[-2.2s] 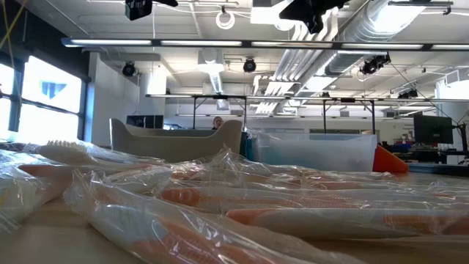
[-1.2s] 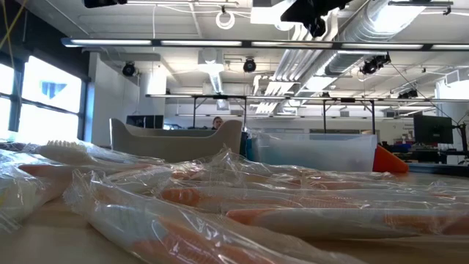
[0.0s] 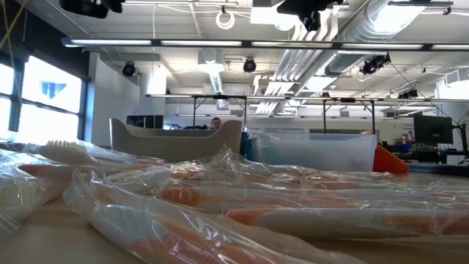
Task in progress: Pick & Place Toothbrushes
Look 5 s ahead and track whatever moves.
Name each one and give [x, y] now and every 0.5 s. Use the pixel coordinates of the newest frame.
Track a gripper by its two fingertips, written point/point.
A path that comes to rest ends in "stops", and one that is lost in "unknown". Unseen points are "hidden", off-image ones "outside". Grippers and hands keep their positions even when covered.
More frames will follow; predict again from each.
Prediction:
wrapped purple toothbrush: [11, 139] [11, 139] [11, 139] [11, 139] [11, 139] [11, 139] [11, 139] [11, 139] [10, 139] [12, 115] [16, 75]
robot's left gripper: [115, 11]/[118, 3] outside outside outside outside outside outside outside outside outside outside

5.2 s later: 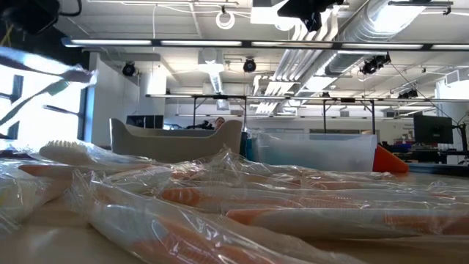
wrapped purple toothbrush: [18, 59] [56, 12] [97, 6] [143, 6] [190, 6] [209, 6] [217, 8] [226, 9] [232, 7] stops
robot's left gripper: outside [42, 12]/[43, 9] [123, 9]/[123, 6] [191, 5]/[192, 3] [210, 10]/[210, 9] outside [219, 1]/outside outside stops
robot's right gripper: [279, 13]/[279, 14] [280, 15]/[280, 15] [279, 15]/[279, 15] [278, 10]/[278, 10] outside outside outside outside outside outside outside

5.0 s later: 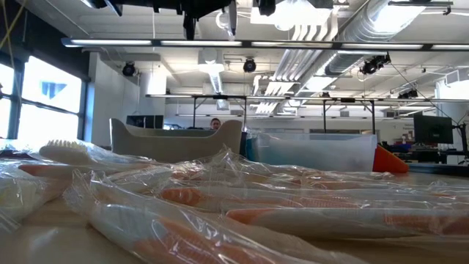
wrapped purple toothbrush: [232, 9] [232, 9] [233, 8] [238, 7] [253, 20] [273, 52] [293, 85] [301, 115] [301, 127] [295, 142] [291, 144]
robot's left gripper: [236, 1]/outside [236, 1]/outside [235, 8]/outside [235, 9]/outside [228, 3]/outside outside outside stops
robot's right gripper: outside outside outside outside outside [278, 25]/[278, 25] [279, 77]/[279, 77] [281, 112]/[281, 113] [287, 124]/[286, 124] [289, 120]/[279, 120] [280, 64]/[274, 65]

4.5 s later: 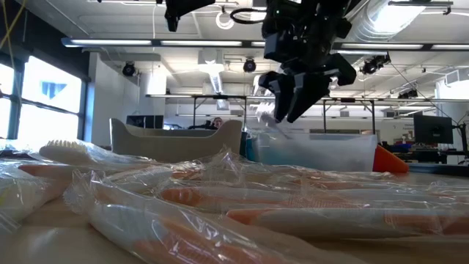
robot's left gripper: outside outside [216, 0]/outside [216, 0]/outside [215, 5]/outside [215, 3]/outside [214, 5]/[215, 1] outside outside outside outside
robot's right gripper: [289, 120]/[279, 120] [280, 64]/[274, 65] outside/[276, 4] outside outside [292, 9]/[291, 10] [290, 30]/[290, 31] [289, 27]/[289, 29] [278, 5]/[278, 7] outside outside

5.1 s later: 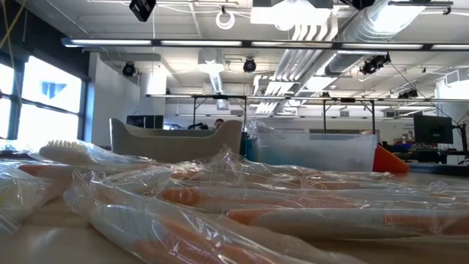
wrapped orange toothbrush: [308, 177] [308, 177] [308, 177] [308, 177] [308, 177] [308, 177] [308, 177] [310, 176] [315, 175] [299, 133] [278, 42]
robot's right gripper: outside [333, 42]/[333, 42] [381, 82]/[381, 82] [372, 90]/[372, 90] [353, 94]/[352, 102] [334, 136]/[328, 136] [332, 158]/[326, 156] [340, 190]/[333, 184] [333, 189]/[332, 188] [322, 163]/[321, 163] [274, 39]/[274, 40]

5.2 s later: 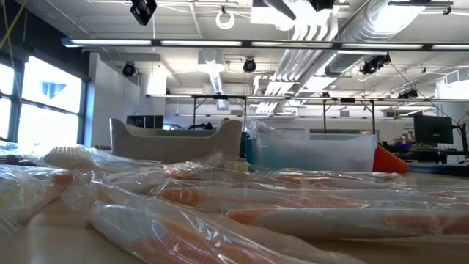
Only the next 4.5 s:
wrapped orange toothbrush: [273, 1] hidden hidden hidden hidden hidden hidden hidden hidden [240, 0]

